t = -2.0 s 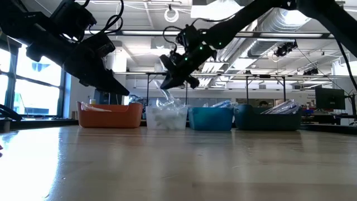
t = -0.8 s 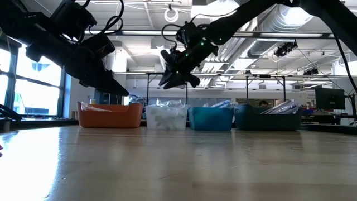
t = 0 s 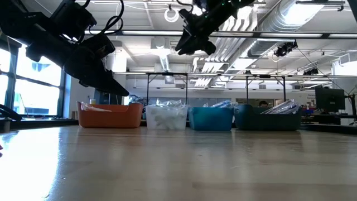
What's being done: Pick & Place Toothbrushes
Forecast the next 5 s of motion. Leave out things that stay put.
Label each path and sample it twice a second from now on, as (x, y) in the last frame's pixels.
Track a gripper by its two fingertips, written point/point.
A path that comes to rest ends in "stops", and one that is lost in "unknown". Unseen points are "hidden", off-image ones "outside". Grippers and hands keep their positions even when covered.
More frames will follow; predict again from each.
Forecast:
plastic-wrapped toothbrush: (168, 104) (168, 104) (168, 104) (168, 104) (168, 104) (168, 104) (163, 105) stops
robot's left gripper: (128, 95)/(125, 92) (128, 95)/(125, 92) (128, 95)/(125, 92) (128, 95)/(125, 92) (128, 94)/(125, 92) (129, 93)/(126, 91) (129, 93)/(126, 91) (129, 93)/(127, 90) (129, 93)/(127, 90) (133, 87)/(131, 84) (132, 88)/(131, 85)
robot's right gripper: (177, 50)/(179, 53) (185, 51)/(188, 54) (186, 51)/(189, 54) (187, 55)/(190, 58) (172, 77)/(172, 77) (165, 94)/(165, 94) (169, 107)/(169, 107) (174, 109)/(174, 109) (158, 94)/(158, 94) (154, 85)/(154, 85) (170, 71)/(170, 71)

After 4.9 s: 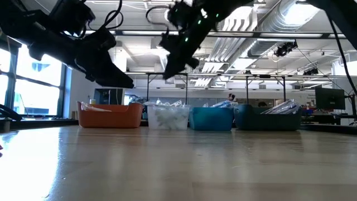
robot's left gripper: (133, 86)/(133, 83) (127, 96)/(126, 93) (127, 96)/(126, 92) (135, 80)/(139, 75) (135, 70)/(140, 69) (135, 81)/(135, 81) (146, 96)/(146, 96) (144, 100)/(144, 100) (144, 100)/(144, 100) (147, 100)/(147, 100) (144, 96)/(144, 96)
robot's right gripper: (164, 80)/(164, 80) (185, 63)/(185, 63) (216, 56)/(216, 56) (246, 34)/(246, 34) (249, 50)/(249, 50) (248, 42)/(248, 42) (248, 45)/(248, 45) (248, 51)/(248, 51) stops

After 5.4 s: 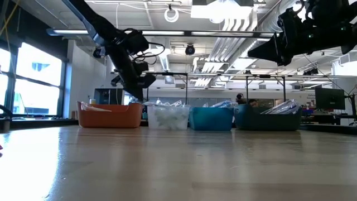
robot's left gripper: (141, 99)/(141, 99) (141, 102)/(142, 102) (146, 101)/(146, 101) (142, 102)/(143, 102) (150, 105)/(150, 105) (161, 101)/(161, 101) (150, 99)/(150, 99) (153, 103)/(153, 103) (153, 112)/(153, 112) (160, 107)/(160, 107) (162, 107)/(163, 108)

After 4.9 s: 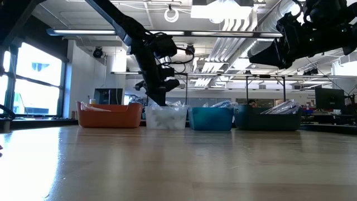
plastic-wrapped toothbrush: (165, 106) (165, 105) (165, 105) (163, 105) (143, 100) (143, 100) (143, 100) (143, 101) stops
robot's left gripper: (162, 107)/(162, 107) (167, 101)/(167, 101) (175, 93)/(176, 93) (170, 106)/(171, 106) (175, 85)/(175, 85) (153, 87)/(153, 87) (160, 101)/(160, 101) (156, 109)/(156, 109) (162, 121)/(162, 121) (166, 122)/(167, 122) (166, 122)/(166, 122)
robot's right gripper: (250, 60)/(250, 60) (250, 60)/(250, 60) (250, 61)/(250, 61) (252, 66)/(252, 66) (253, 70)/(253, 70) stops

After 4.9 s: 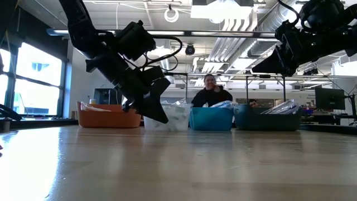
robot's left gripper: (166, 122)/(166, 122) (165, 122)/(165, 122) (161, 119)/(161, 119) (170, 112)/(170, 112) (168, 102)/(168, 102) (151, 96)/(151, 96) (147, 95)/(147, 95) (133, 82)/(133, 82) (120, 76)/(120, 76) (103, 63)/(103, 63) (93, 53)/(93, 53)

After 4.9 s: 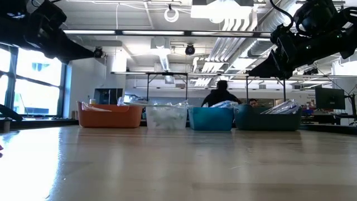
robot's left gripper: (94, 55)/(94, 55) (87, 53)/(87, 53) (85, 61)/(85, 61) (83, 67)/(83, 66) (83, 67)/(83, 67) (83, 67)/(83, 67) (83, 67)/(83, 67) (84, 63)/(84, 63) stops
robot's right gripper: (249, 74)/(249, 74) (249, 74)/(249, 74) (249, 74)/(249, 74) (249, 74)/(249, 74) (251, 65)/(251, 65) (264, 45)/(264, 45) (276, 43)/(276, 43) (281, 43)/(281, 43) (279, 59)/(279, 59) (281, 61)/(281, 61) (279, 65)/(279, 65)

